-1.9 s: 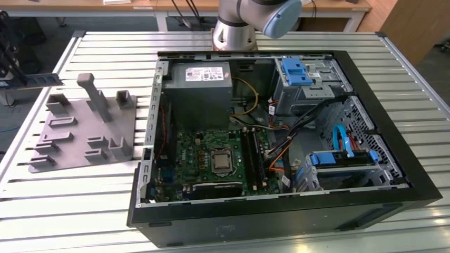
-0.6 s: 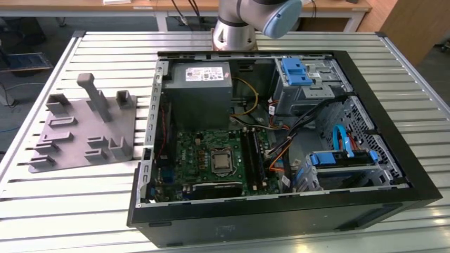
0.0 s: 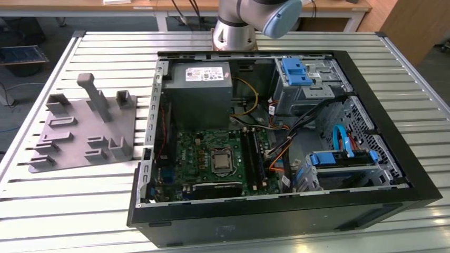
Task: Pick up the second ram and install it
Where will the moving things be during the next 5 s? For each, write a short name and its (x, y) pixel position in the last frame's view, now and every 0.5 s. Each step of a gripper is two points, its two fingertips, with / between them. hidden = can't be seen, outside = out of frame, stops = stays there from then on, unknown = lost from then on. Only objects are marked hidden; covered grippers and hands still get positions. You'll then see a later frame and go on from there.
blue RAM stick: (0, 57) (0, 50) (0, 48) (0, 47) (7, 47) (13, 47) (20, 47) (26, 47) (38, 47) (49, 47) (61, 46)
gripper: (3, 64)/(2, 66) outside outside outside outside (9, 55)/(8, 57) (23, 55)/(22, 56) (37, 54)/(36, 56) (48, 54)/(47, 56) (58, 54)/(58, 56) (70, 54)/(69, 56)

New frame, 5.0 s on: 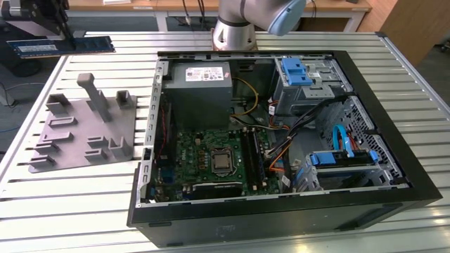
blue RAM stick: (61, 46) (70, 46) (79, 46) (88, 46) (97, 46) (107, 46) (116, 46) (127, 46) (138, 46) (148, 46) (156, 46)
gripper: (70, 54)/(69, 56) (79, 54)/(78, 55) (88, 54)/(88, 55) (97, 53)/(97, 55) (105, 53)/(105, 55) (114, 53)/(114, 55) (123, 53)/(123, 55) (133, 53)/(133, 54) (143, 53)/(143, 54) (152, 52)/(152, 54) (161, 52)/(161, 54)

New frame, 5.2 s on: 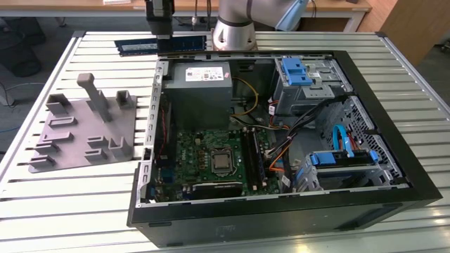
blue RAM stick: (160, 46) (168, 46) (176, 46) (184, 45) (192, 45) (200, 45) (208, 45) (215, 45) (222, 45) (229, 45) (237, 45)
gripper: (164, 52)/(165, 54) (173, 52)/(173, 54) (180, 52)/(180, 53) (187, 52)/(188, 53) (194, 51)/(194, 53) (202, 51)/(202, 53) (210, 51)/(210, 53) (217, 51)/(218, 53) (225, 51)/(225, 52) (232, 51)/(232, 52) (239, 50)/(239, 52)

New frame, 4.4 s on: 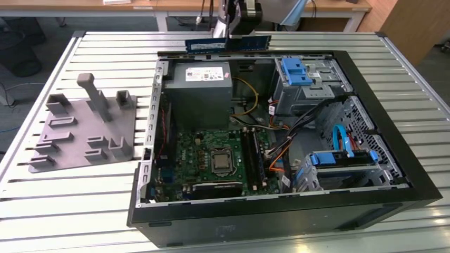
blue RAM stick: (228, 45) (235, 45) (243, 45) (250, 44) (258, 44) (266, 44) (273, 44) (280, 44) (286, 44) (293, 44) (299, 44)
gripper: (230, 51)/(230, 52) (237, 50)/(238, 52) (244, 50)/(245, 52) (251, 50)/(252, 52) (258, 50)/(258, 52) (265, 50)/(265, 51) (272, 50)/(273, 51) (279, 50)/(280, 51) (286, 49)/(286, 51) (292, 49)/(292, 51) (298, 49)/(298, 51)

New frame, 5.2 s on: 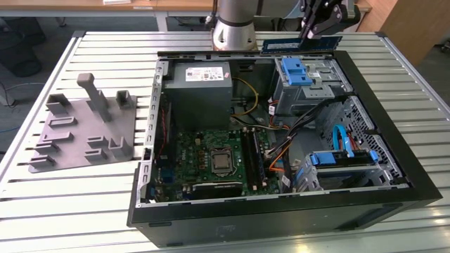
blue RAM stick: (302, 44) (308, 44) (311, 44) (310, 46) (308, 49) (302, 56) (297, 62) (293, 68) (290, 75) (287, 81) (284, 86)
gripper: (301, 49)/(301, 51) (308, 49)/(309, 50) (313, 49)/(313, 50) (312, 49)/(313, 51) (309, 52)/(310, 54) (304, 58)/(305, 60) (299, 65)/(299, 67) (295, 72)/(296, 74) (292, 79)/(292, 80) (289, 85)/(290, 86) (287, 89)/(288, 91)

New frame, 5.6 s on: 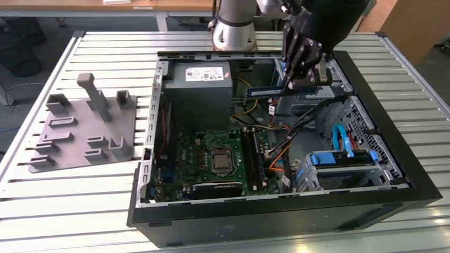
blue RAM stick: (282, 91) (280, 95) (273, 101) (262, 111) (258, 117) (253, 122) (248, 128) (244, 133) (243, 136) stops
gripper: (285, 94)/(286, 96) (283, 98)/(284, 100) (273, 107)/(274, 109) (266, 114)/(267, 116) (259, 118)/(259, 120) (250, 122)/(251, 124) (247, 131)/(247, 133) (246, 137)/(247, 139) (246, 140)/(246, 142) stops

